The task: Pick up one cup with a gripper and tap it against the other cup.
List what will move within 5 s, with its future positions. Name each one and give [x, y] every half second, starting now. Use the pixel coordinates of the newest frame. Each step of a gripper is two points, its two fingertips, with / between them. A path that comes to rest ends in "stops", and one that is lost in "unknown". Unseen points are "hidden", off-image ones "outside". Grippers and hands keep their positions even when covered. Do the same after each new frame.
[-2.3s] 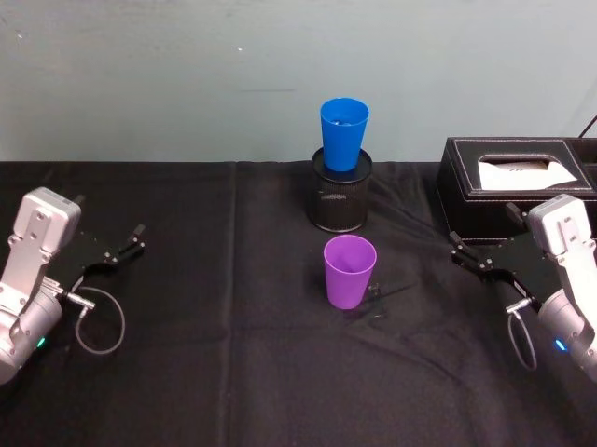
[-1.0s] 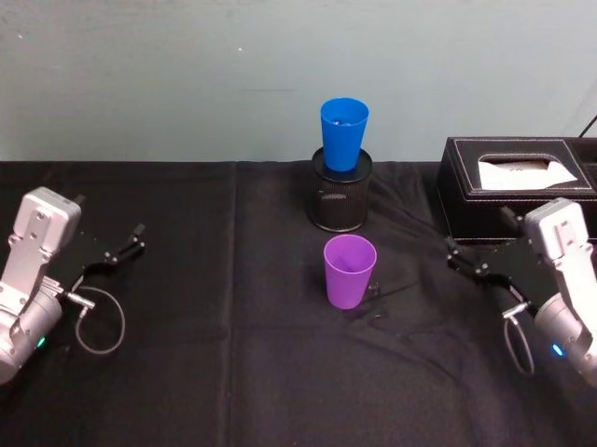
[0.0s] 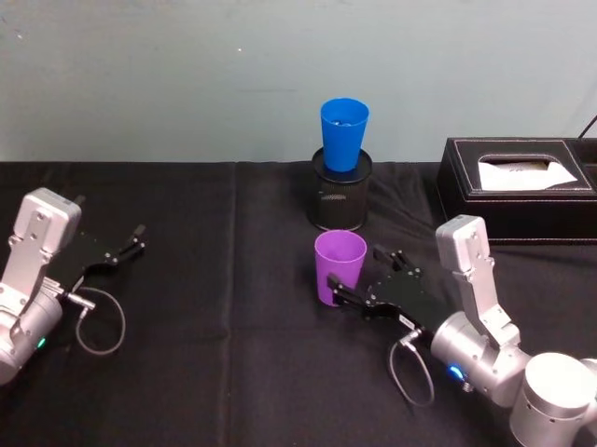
purple plastic cup: [339, 266] [334, 265] [327, 264] [336, 251] [345, 237] [361, 225] [366, 221] stops
robot's right gripper: [330, 279]/[375, 251] [314, 269]/[359, 243] [302, 266]/[347, 239] [306, 259]/[342, 239] [324, 235]/[359, 213] [343, 219]/[379, 198] stops

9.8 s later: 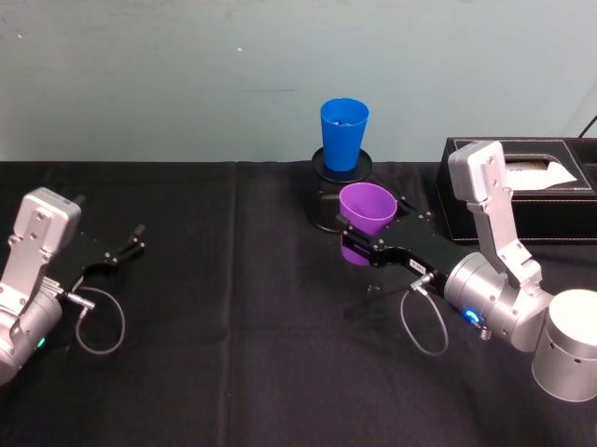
purple plastic cup: [365, 222] [364, 220] [360, 205] [355, 183] [356, 174] [358, 164] [361, 159] stops
robot's right gripper: [340, 221]/[376, 200] [340, 221]/[376, 200] [336, 207]/[370, 186] [327, 177]/[361, 158] [330, 170]/[364, 154] [336, 160]/[371, 144] [337, 153]/[372, 138] stops

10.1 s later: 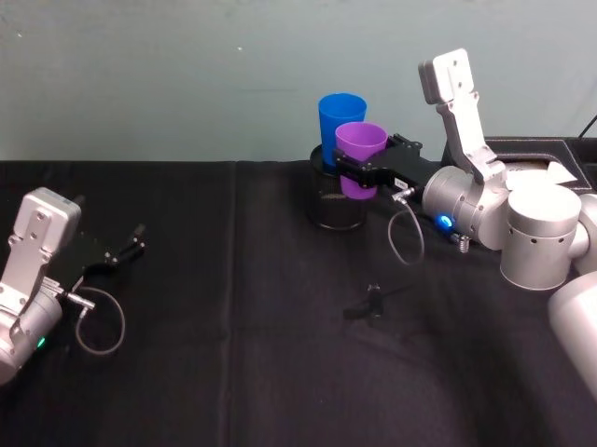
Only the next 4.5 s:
purple plastic cup: [360, 159] [360, 159] [360, 159] [360, 161] [358, 166] [357, 170] [357, 196] [354, 246] [354, 268] [354, 271]
robot's right gripper: [337, 154]/[371, 139] [337, 154]/[371, 139] [337, 154]/[372, 139] [337, 154]/[372, 139] [337, 154]/[371, 139] [336, 154]/[372, 139] [332, 195]/[367, 176] [330, 249]/[365, 226] [326, 268]/[365, 243] [375, 221]/[429, 198]

